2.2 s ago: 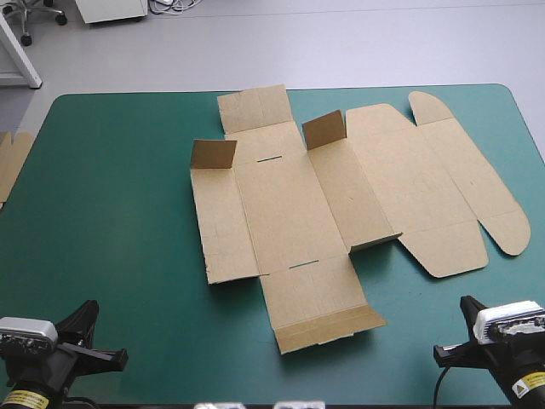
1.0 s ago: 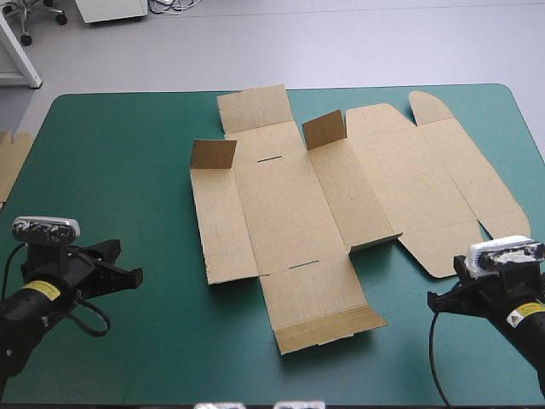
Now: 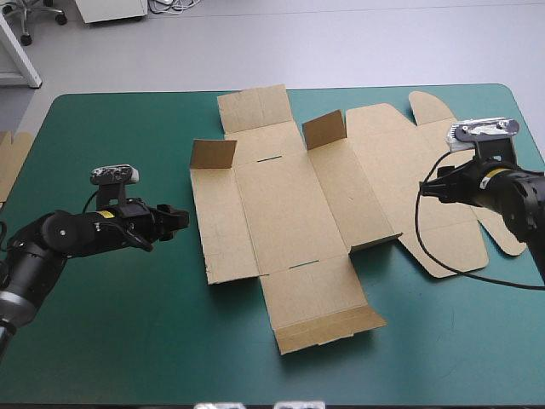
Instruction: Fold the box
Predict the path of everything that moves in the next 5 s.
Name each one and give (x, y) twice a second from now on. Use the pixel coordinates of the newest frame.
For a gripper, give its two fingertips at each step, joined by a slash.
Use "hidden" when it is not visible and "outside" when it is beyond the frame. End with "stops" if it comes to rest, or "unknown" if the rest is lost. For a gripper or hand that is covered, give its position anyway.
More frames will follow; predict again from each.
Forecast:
brown cardboard box: (349, 205) (349, 205) (349, 205) (349, 205) (350, 205) (350, 205) (350, 205) (351, 205) (352, 205) (355, 213) (356, 237)
left gripper: (183, 213)/(185, 217) (196, 226)/(190, 231) (211, 234)/(204, 240) (224, 234)/(217, 242) (233, 236)/(227, 242) (242, 237)/(236, 243) (238, 229)/(234, 236) (240, 230)/(237, 234) (239, 228)/(236, 232) (242, 230)/(238, 234) (235, 223)/(231, 226)
right gripper: (438, 173)/(440, 168) (423, 178)/(426, 173) (415, 180)/(418, 175) stops

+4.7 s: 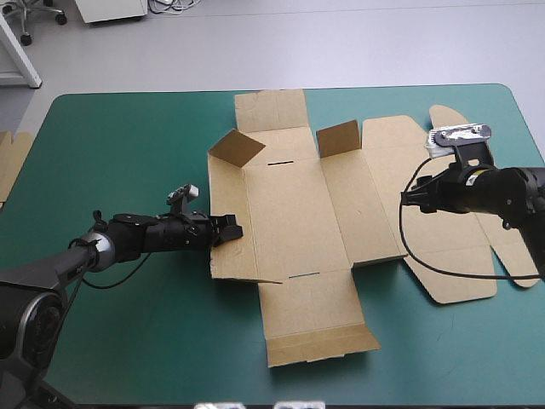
brown cardboard box: (358, 219) (355, 245) (329, 257) (305, 252) (266, 247) (256, 246) (266, 247) (278, 252) (284, 256) (288, 259) (294, 261)
left gripper: (243, 232)/(239, 235) (231, 218)/(226, 221) (210, 204)/(206, 203) (199, 178)/(195, 176) (192, 158)/(190, 154) (203, 150)/(202, 145) (226, 145)/(225, 140) (245, 145)/(244, 140) (252, 149)/(252, 144) (258, 153)/(257, 147) (266, 153)/(266, 148)
right gripper: (416, 181)/(419, 176) (417, 181)/(420, 176) (417, 181)/(420, 176) (417, 181)/(420, 176) (416, 183)/(418, 178) (425, 178)/(427, 173) (444, 158)/(447, 153) (452, 130)/(456, 125) (442, 105)/(446, 100) (431, 93)/(434, 88) (423, 102)/(426, 97)

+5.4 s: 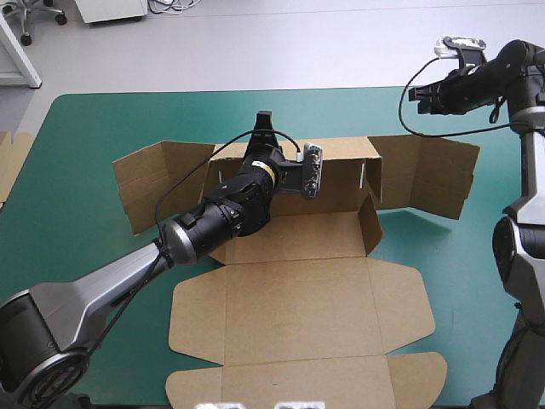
brown cardboard box: (298, 262) (292, 263) (286, 264) (281, 265) (276, 267) stops
left gripper: (272, 153)/(272, 148) (266, 155)/(266, 150) (260, 156)/(260, 151) (255, 158)/(255, 153) stops
right gripper: (418, 109)/(420, 104) (410, 124)/(411, 119) (401, 138)/(402, 133) (392, 155)/(393, 151) (383, 180)/(383, 175) (372, 200)/(372, 194) (348, 212)/(347, 207) (347, 211)/(345, 206) (343, 212)/(341, 207) (338, 214)/(336, 209) (336, 214)/(334, 209)

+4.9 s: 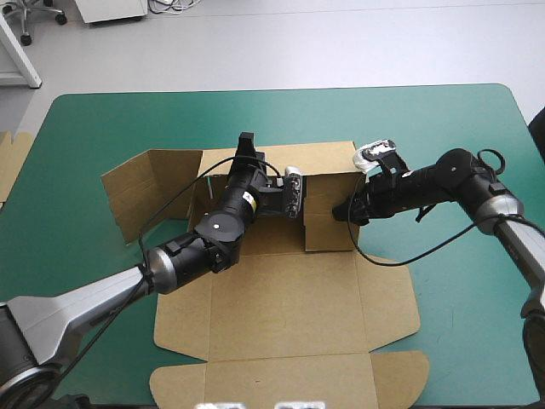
brown cardboard box: (272, 264) (279, 262) (282, 256) (284, 261) (286, 264) (286, 264) (286, 264) (285, 264) stops
right gripper: (334, 216)/(332, 210) (342, 208)/(341, 203) (345, 196)/(343, 191) (355, 201)/(352, 196) (385, 220)/(383, 215) (433, 187)/(434, 182) (434, 159)/(436, 154) (399, 164)/(399, 159) (377, 195)/(376, 190) (361, 207)/(359, 201) (346, 204)/(345, 199)

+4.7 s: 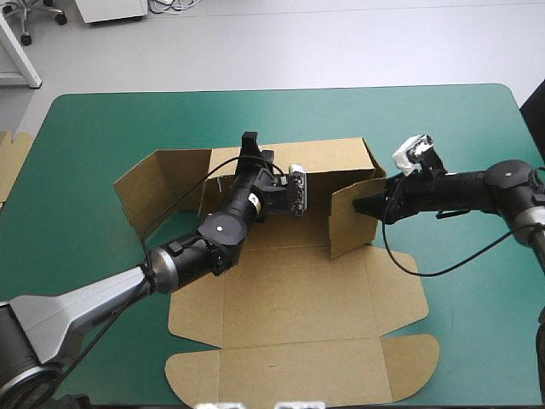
brown cardboard box: (284, 264) (281, 259) (282, 259) (283, 261) (284, 260) (287, 257) (291, 260) (300, 261) (309, 262) (318, 264) (319, 263)
left gripper: (267, 158)/(267, 153) (262, 156)/(262, 151) (264, 156)/(264, 150) (266, 155)/(266, 150) (271, 157)/(272, 148) (303, 162)/(300, 139) (320, 154)/(305, 127) (246, 101)/(220, 90) (157, 109)/(138, 100) (85, 144)/(76, 130) (90, 150)/(81, 139)
right gripper: (354, 208)/(353, 203) (341, 202)/(339, 197) (343, 191)/(346, 188) (348, 180)/(356, 178) (354, 175)/(360, 174) (354, 166)/(360, 166) (356, 165)/(362, 164) (363, 165)/(369, 164) (370, 164)/(376, 164) stops

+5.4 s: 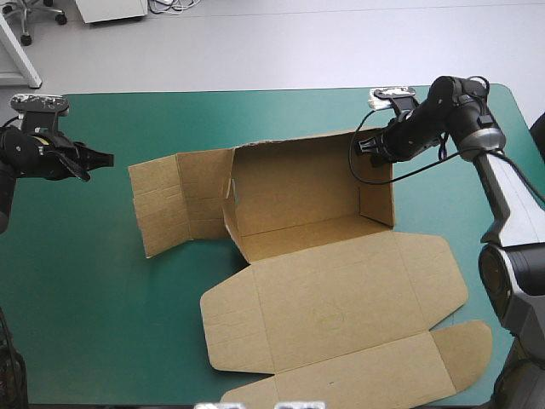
brown cardboard box: (319, 262) (313, 254) (307, 245) (305, 242) (306, 243) (307, 246) (308, 248) (306, 221) (303, 178) (299, 156) (295, 158)
left gripper: (95, 155)/(84, 145) (96, 155)/(87, 145) (98, 155)/(89, 145) (100, 155)/(91, 145) (102, 156)/(93, 147) (103, 158)/(96, 150) (105, 160)/(98, 153) (103, 162)/(97, 159) (99, 165)/(96, 167) (108, 160)/(106, 164) (133, 144)/(131, 149)
right gripper: (371, 161)/(377, 160) (361, 154)/(377, 153) (367, 141)/(382, 136) (360, 159)/(376, 151) (354, 170)/(369, 163) (352, 168)/(367, 163) (351, 167)/(364, 164) (358, 138)/(369, 136) (370, 94)/(378, 95) (374, 71)/(382, 72) (372, 70)/(380, 71)

